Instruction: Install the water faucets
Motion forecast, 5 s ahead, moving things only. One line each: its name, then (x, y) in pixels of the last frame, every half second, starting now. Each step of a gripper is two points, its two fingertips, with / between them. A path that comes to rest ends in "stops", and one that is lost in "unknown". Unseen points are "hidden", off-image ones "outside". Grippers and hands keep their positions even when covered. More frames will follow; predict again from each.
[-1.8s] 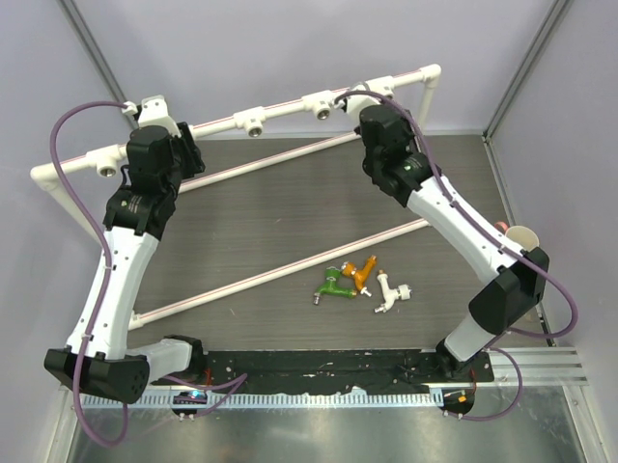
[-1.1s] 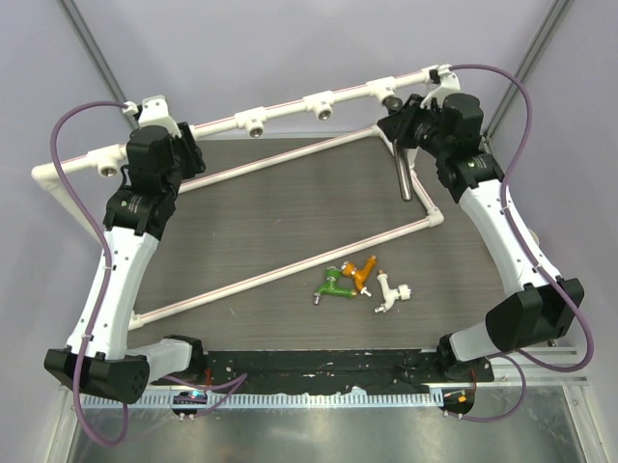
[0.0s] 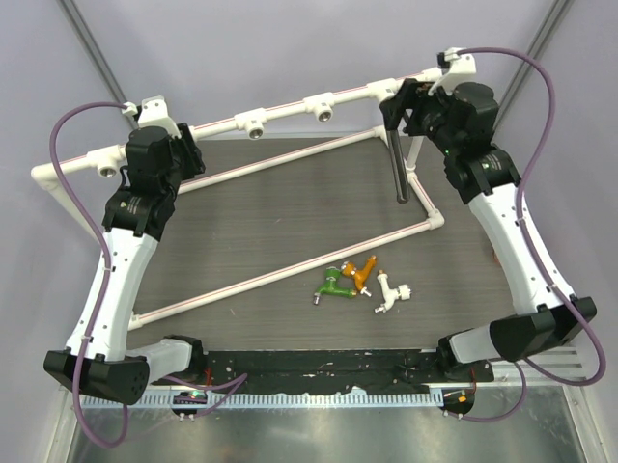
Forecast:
dark metal long-spout faucet: (398, 149) (396, 147) (396, 146) (396, 146) (397, 147) (397, 148) (397, 148) (397, 148) (396, 146) (402, 140) (409, 134)
robot's right gripper: (385, 104)/(415, 104) (387, 109)/(402, 109) (386, 103)/(393, 109) (394, 101)/(388, 109) (399, 102)/(396, 123) (405, 132)/(429, 147) (399, 140)/(440, 135) (367, 159)/(394, 147) (383, 150)/(389, 148) (389, 129)/(393, 131) (407, 113)/(404, 118)

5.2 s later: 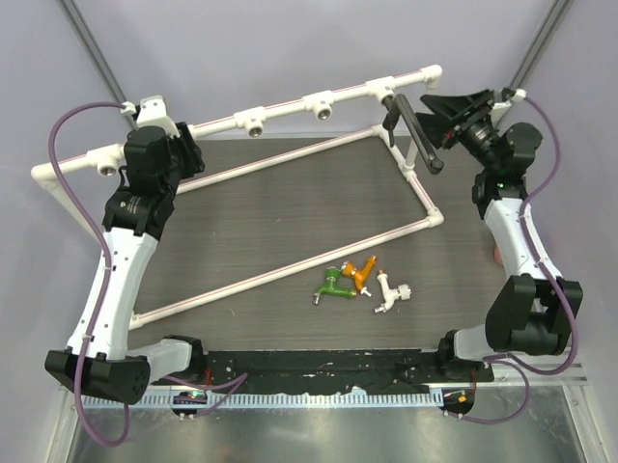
dark metal long-spout faucet: (411, 132) (412, 133) (410, 134) (417, 143) (414, 147) (412, 148) (412, 148) (411, 148) (404, 148) (396, 147) (393, 140)
robot's right gripper: (422, 98)/(415, 114) (413, 72)/(439, 81) (395, 99)/(411, 104) (408, 105)/(407, 112) (414, 110)/(410, 126) (416, 111)/(445, 115) (375, 141)/(409, 119) (385, 137)/(412, 118) (391, 128)/(403, 124) (379, 122)/(385, 126) (381, 107)/(377, 116)

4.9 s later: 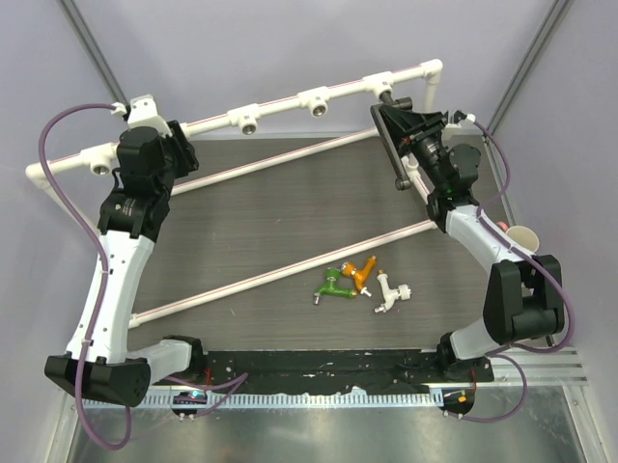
dark metal long-spout faucet: (393, 139) (397, 153) stops
robot's right gripper: (381, 107)/(377, 114) (392, 120)/(394, 136) (424, 130)/(449, 139) (420, 136)/(441, 142) (421, 144)/(444, 149) (384, 189)/(404, 189) (366, 177)/(381, 178) (383, 142)/(398, 143) (394, 99)/(424, 96) (358, 136)/(395, 117) (380, 132)/(407, 113)

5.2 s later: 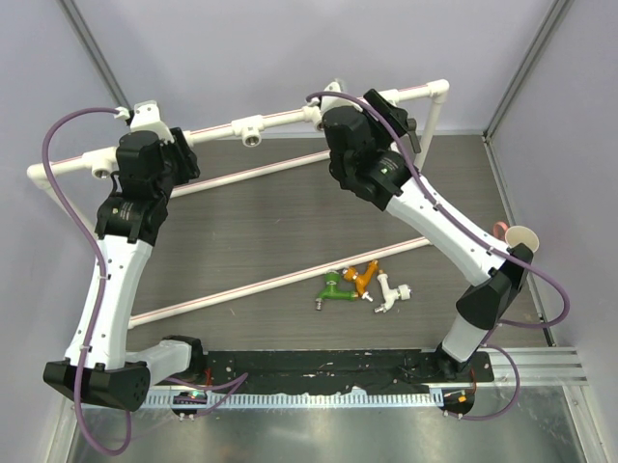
dark metal long-spout faucet: (397, 154) (395, 156) (394, 155) (391, 155) (390, 155) (389, 155) (396, 152) (411, 142) (407, 140) (402, 141) (382, 147)
robot's right gripper: (380, 128)/(406, 110) (385, 120)/(406, 111) (388, 114)/(406, 111) (428, 107)/(436, 109) (374, 120)/(410, 112) (386, 130)/(409, 118) (393, 123)/(405, 117) (391, 118)/(411, 113) (393, 112)/(406, 115) (403, 113)/(413, 114) (380, 120)/(389, 120)

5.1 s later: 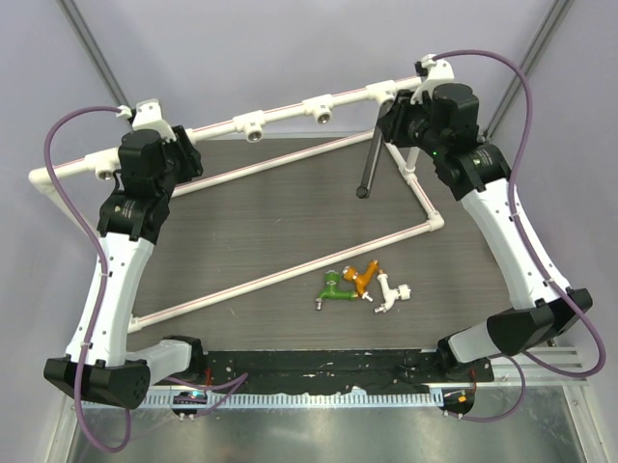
dark metal long-spout faucet: (379, 148) (372, 146) (374, 146) (378, 147) (388, 147) (399, 144) (394, 148) (391, 152) stops
robot's right gripper: (379, 122)/(388, 122) (370, 135)/(391, 134) (374, 107)/(406, 105) (381, 115)/(402, 111) (385, 115)/(403, 111) (385, 117)/(405, 113) (388, 121)/(398, 116) (386, 126)/(396, 119) (370, 142)/(390, 120) (377, 125)/(414, 112) (426, 119)/(432, 135)

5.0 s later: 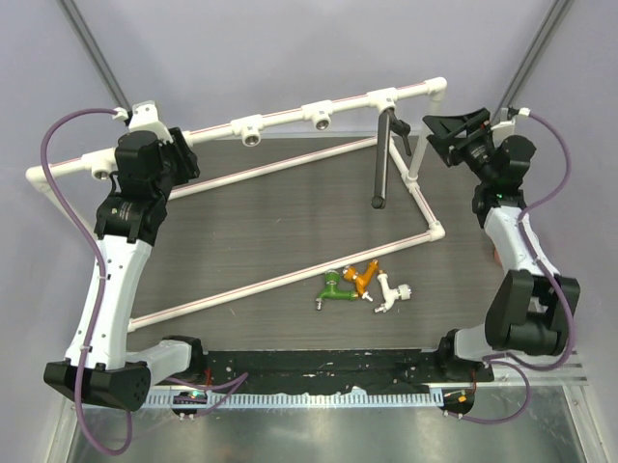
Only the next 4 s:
dark metal long-spout faucet: (388, 154) (388, 154) (387, 154) (385, 153) (384, 156) (383, 162) (385, 165) stops
robot's left gripper: (176, 159)/(192, 155) (176, 159)/(192, 155) (176, 159)/(191, 155) (175, 159)/(191, 155) (173, 158)/(189, 154) (171, 161)/(187, 157) (173, 163)/(188, 159) (153, 165)/(188, 154) (116, 184)/(160, 169)
robot's right gripper: (424, 119)/(428, 135) (419, 111)/(407, 125) (397, 117)/(384, 132) (387, 111)/(380, 119) (386, 110)/(379, 120) (386, 118)/(386, 125) (400, 129)/(414, 136) (466, 147)/(499, 159) (511, 190)/(554, 208)

